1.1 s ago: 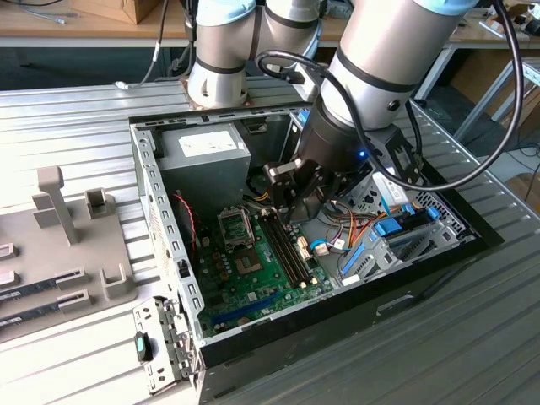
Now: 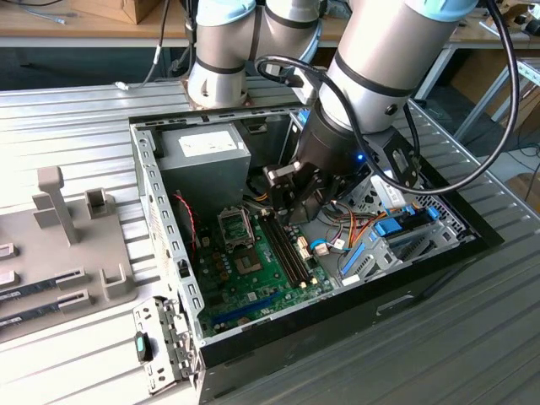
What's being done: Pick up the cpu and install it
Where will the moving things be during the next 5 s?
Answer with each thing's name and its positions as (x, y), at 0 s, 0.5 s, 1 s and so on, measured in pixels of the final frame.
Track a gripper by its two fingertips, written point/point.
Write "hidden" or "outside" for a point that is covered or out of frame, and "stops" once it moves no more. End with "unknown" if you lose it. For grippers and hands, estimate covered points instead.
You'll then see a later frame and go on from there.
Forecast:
gripper: (308, 215)/(283, 219) (307, 216)/(283, 220) (306, 217)/(283, 222) (303, 218)/(279, 223) (300, 218)/(276, 223) (300, 218)/(276, 222) (300, 218)/(276, 222) (299, 219)/(275, 224) stops

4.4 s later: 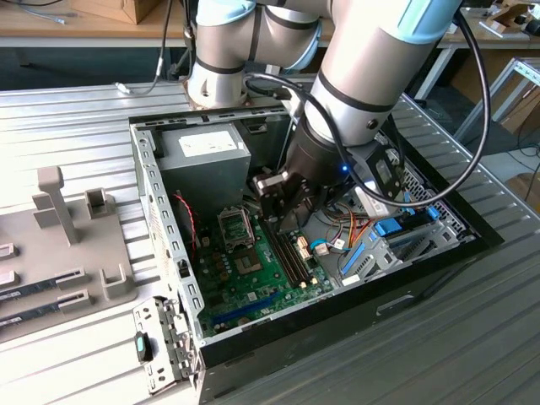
gripper: (298, 221)/(274, 226) (298, 222)/(274, 227) (297, 223)/(274, 228) (297, 225)/(273, 230) (296, 226)/(273, 231) (295, 228)/(272, 233) (295, 230)/(271, 234) (294, 231)/(271, 236) stops

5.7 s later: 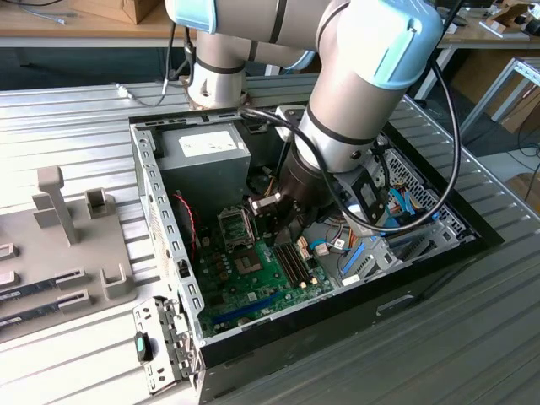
gripper: (292, 236)/(269, 241) (291, 237)/(269, 242) (291, 238)/(268, 243) (290, 239)/(268, 244) (289, 242)/(267, 247) (288, 243)/(266, 248) (288, 245)/(266, 250) (287, 246)/(266, 251) stops

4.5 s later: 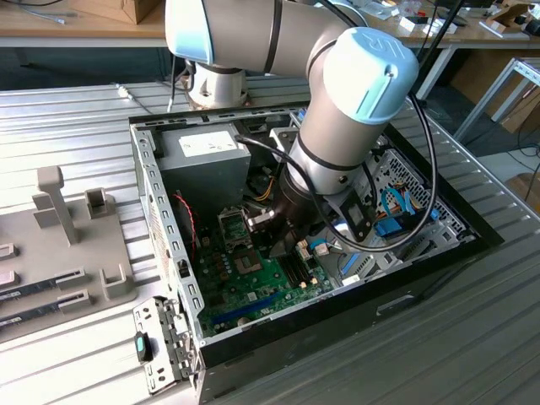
gripper: (287, 248)/(265, 253) (286, 249)/(264, 254) (286, 250)/(264, 255) (285, 251)/(264, 256) (285, 252)/(263, 257) (284, 253)/(263, 258) (284, 254)/(263, 259) (283, 255)/(262, 260) stops

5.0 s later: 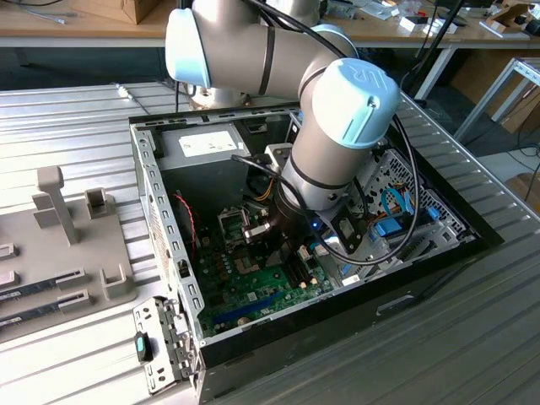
gripper: (282, 258)/(261, 263) (282, 257)/(262, 262) (284, 254)/(263, 259) (283, 252)/(262, 256) (283, 248)/(262, 253) (284, 247)/(262, 252) (281, 246)/(259, 251) (277, 248)/(255, 253) (269, 252)/(247, 257) (270, 260)/(248, 266) (266, 258)/(244, 264)

